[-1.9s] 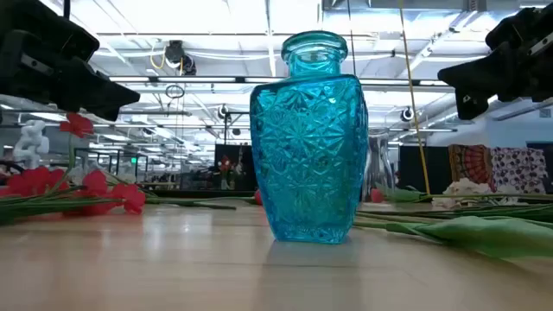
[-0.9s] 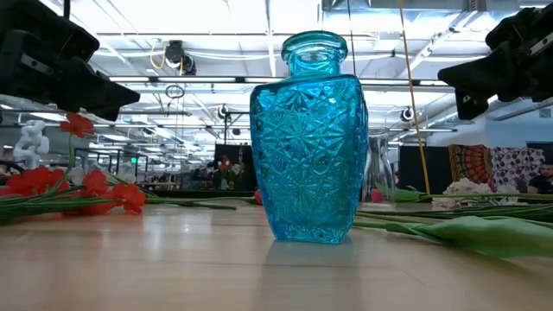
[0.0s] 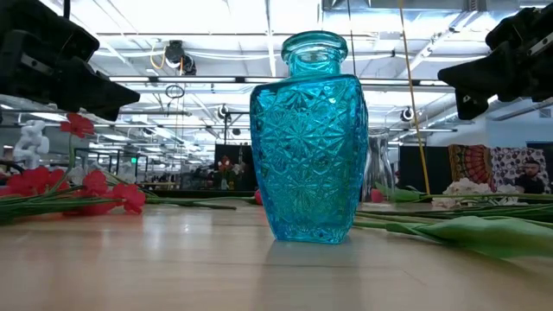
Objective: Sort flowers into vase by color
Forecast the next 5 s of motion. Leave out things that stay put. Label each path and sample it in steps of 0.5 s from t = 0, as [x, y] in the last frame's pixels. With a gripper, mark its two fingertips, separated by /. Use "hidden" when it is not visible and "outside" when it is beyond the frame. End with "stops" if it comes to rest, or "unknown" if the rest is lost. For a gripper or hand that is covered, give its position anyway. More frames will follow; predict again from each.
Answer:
robot's left gripper: [138, 101]/[136, 100] [138, 101]/[136, 100] [139, 98]/[137, 97] [141, 100]/[139, 100] [160, 81]/[160, 81] [188, 79]/[188, 79] [211, 58]/[211, 58] [125, 77]/[125, 77] [61, 119]/[71, 117] outside/[33, 168] outside/[12, 228]

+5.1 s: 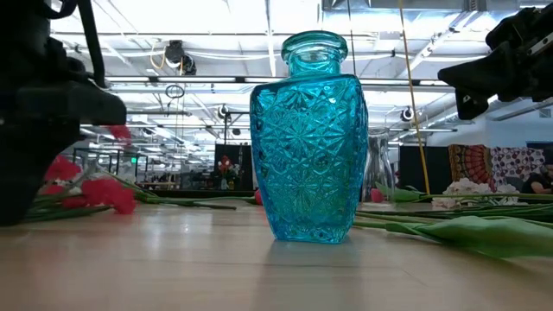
red flower bunch: [71, 192] [83, 189] [137, 141] [225, 26] [295, 7] [322, 10] [321, 21] [345, 45] [341, 62] [338, 72] [337, 73]
blue patterned glass vase: [309, 141] [309, 141] [309, 141] [309, 141] [309, 141] [309, 141] [312, 141] [325, 141] stops
robot's left gripper: outside/[14, 236] outside [117, 155]/[119, 154] outside outside outside outside outside outside outside [293, 0]/outside

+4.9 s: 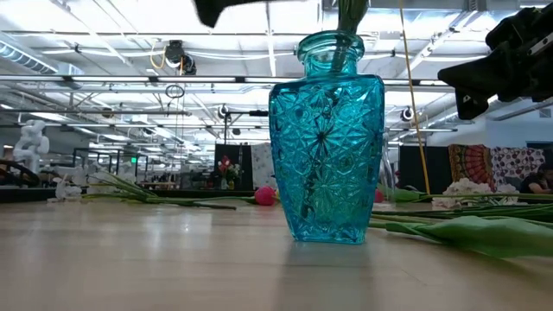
robot's left gripper: outside [219, 84]/[225, 75] [114, 199]/[113, 209] [145, 142]/[142, 139] [156, 112]/[151, 108] [157, 116]/[150, 113] [156, 118]/[149, 116] [145, 132]/[135, 130] [144, 133]/[134, 132] [148, 130]/[139, 128] [152, 131]/[144, 130]
robot's right gripper: [438, 77]/[438, 77] [438, 77]/[438, 77] [435, 79]/[435, 79] [424, 108]/[424, 108] [433, 112]/[433, 112] [480, 148]/[484, 148] [458, 161]/[475, 161] [483, 199]/[511, 196] [474, 202]/[503, 202] [458, 194]/[486, 196] [462, 211]/[489, 210]

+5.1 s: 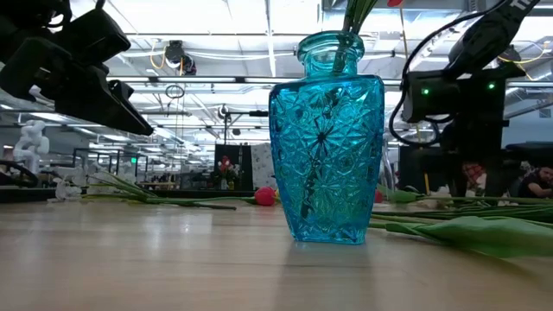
pale pink flower bunch: [473, 198] [462, 188] [451, 157] [424, 100] [405, 63] [381, 39] [365, 35] [371, 48] [374, 63] [374, 79] [373, 95]
robot's left gripper: [152, 131]/[144, 130] [152, 132]/[144, 130] [151, 132]/[144, 130] [152, 130]/[143, 129] [166, 108]/[153, 104] [167, 121]/[159, 113] [169, 116]/[161, 108] stops
robot's right gripper: [460, 214]/[486, 213] [462, 201]/[464, 201] [438, 150]/[438, 150] [412, 83]/[412, 83] [394, 62]/[394, 62] [369, 16]/[369, 16] [358, 44]/[358, 45] [367, 36]/[367, 36] [371, 28]/[372, 28] [368, 38]/[368, 38] [355, 69]/[355, 69]

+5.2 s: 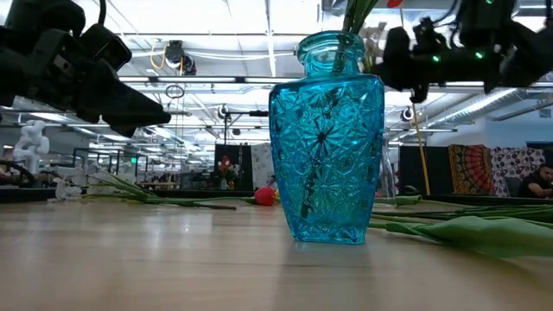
pale pink flower bunch: [373, 102] [379, 106] [385, 110] [389, 113] stops
clear glass vase: [377, 168] [384, 168] [392, 167] [397, 167] stops
robot's left gripper: [170, 117]/[162, 109] [171, 118]/[164, 110] [171, 118]/[164, 110] [170, 120]/[163, 112] [172, 125]/[167, 118] [173, 125]/[169, 119] [174, 129]/[177, 122] [171, 128]/[176, 122] [170, 133]/[175, 129] [205, 115]/[213, 111] [233, 127]/[242, 125]
robot's right gripper: [365, 78]/[365, 78] [366, 101]/[368, 102] [371, 80]/[377, 87] [385, 79]/[391, 87] [407, 98]/[416, 105] [437, 109]/[448, 115] [463, 135]/[466, 136] [478, 160]/[479, 160] [494, 163]/[494, 163] [508, 185]/[508, 185] [525, 193]/[525, 193]

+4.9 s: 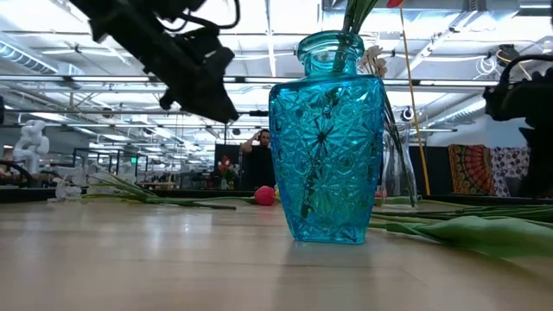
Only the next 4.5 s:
yellow flower with green stem: [232, 199] [232, 199] [232, 199] [231, 198] [233, 186] [244, 141] [257, 100] [319, 71] [372, 50] [385, 65]
robot's left gripper: [230, 122]/[239, 119] [239, 151]/[248, 149] [244, 193]/[252, 193] [239, 205]/[244, 207] [231, 190]/[232, 190] [263, 134]/[263, 133] [258, 72]/[259, 71] [318, 8]/[318, 7] outside [392, 33]/[393, 33]
robot's right gripper: [531, 197]/[531, 197] [514, 187]/[514, 187] [513, 187]/[513, 187] [501, 181]/[501, 181] [495, 178]/[495, 178] [495, 178]/[495, 178] [488, 174]/[488, 174] [480, 169]/[480, 169] stops

